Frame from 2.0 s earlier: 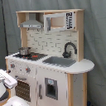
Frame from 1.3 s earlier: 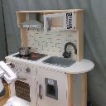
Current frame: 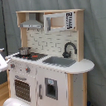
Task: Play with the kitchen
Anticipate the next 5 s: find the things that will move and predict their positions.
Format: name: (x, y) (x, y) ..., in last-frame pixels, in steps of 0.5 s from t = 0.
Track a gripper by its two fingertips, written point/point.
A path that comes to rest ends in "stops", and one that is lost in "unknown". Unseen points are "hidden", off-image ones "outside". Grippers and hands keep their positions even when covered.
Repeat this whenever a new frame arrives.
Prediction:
gripper: (5, 49)/(11, 57) (2, 46)/(7, 54) outside/(4, 50) outside/(4, 44) (1, 29)/(6, 41) (2, 25)/(7, 38) (4, 20)/(8, 33) (7, 21)/(11, 34) (13, 24)/(16, 35) (15, 28)/(15, 28) (18, 25)/(18, 25)

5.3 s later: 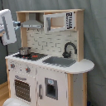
gripper: (22, 23)/(22, 23) (26, 23)/(26, 23) (30, 20)/(30, 20) (36, 18)/(36, 18) (43, 23)/(43, 23) (51, 25)/(51, 25) (56, 26)/(56, 26) (58, 25)/(58, 25) (56, 22)/(56, 22) (53, 21)/(53, 21) (50, 20)/(50, 20)

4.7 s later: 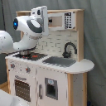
white toy microwave door: (58, 22) (57, 21) (57, 21) (58, 21) (59, 20) (59, 20) stops
gripper: (52, 21)/(52, 21) (50, 19)/(50, 19) (48, 18)/(48, 18) (47, 18)/(47, 18) (47, 18)/(47, 18) (47, 17)/(47, 17) (47, 16)/(47, 16) (41, 13)/(41, 13) (38, 8)/(41, 18) (32, 7)/(35, 17) (23, 8)/(28, 18)

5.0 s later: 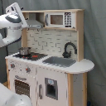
gripper: (23, 8)/(28, 18) (18, 13)/(23, 22) (12, 18)/(18, 27) (5, 25)/(12, 33) (1, 31)/(9, 38) outside/(7, 42) outside/(6, 43) outside/(7, 54) (3, 54)/(10, 59) (6, 60)/(13, 65) (9, 64)/(15, 70)

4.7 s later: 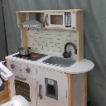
gripper: (7, 61)/(14, 67) (10, 65)/(16, 71) (11, 67)/(17, 74) (12, 67)/(17, 75) (12, 67)/(16, 76) (13, 67)/(16, 76) (16, 68)/(19, 76) (19, 70)/(20, 79) (23, 70)/(24, 78) (22, 66)/(25, 74) (21, 63)/(25, 72)

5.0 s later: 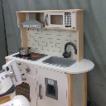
gripper: (21, 63)/(25, 72) (21, 62)/(25, 71) (20, 62)/(25, 70) (20, 62)/(25, 69) (19, 61)/(25, 68) (19, 61)/(25, 67) (20, 62)/(26, 67) (22, 63)/(28, 67) (23, 64)/(29, 66) (23, 66)/(30, 68) (25, 69)/(32, 70)

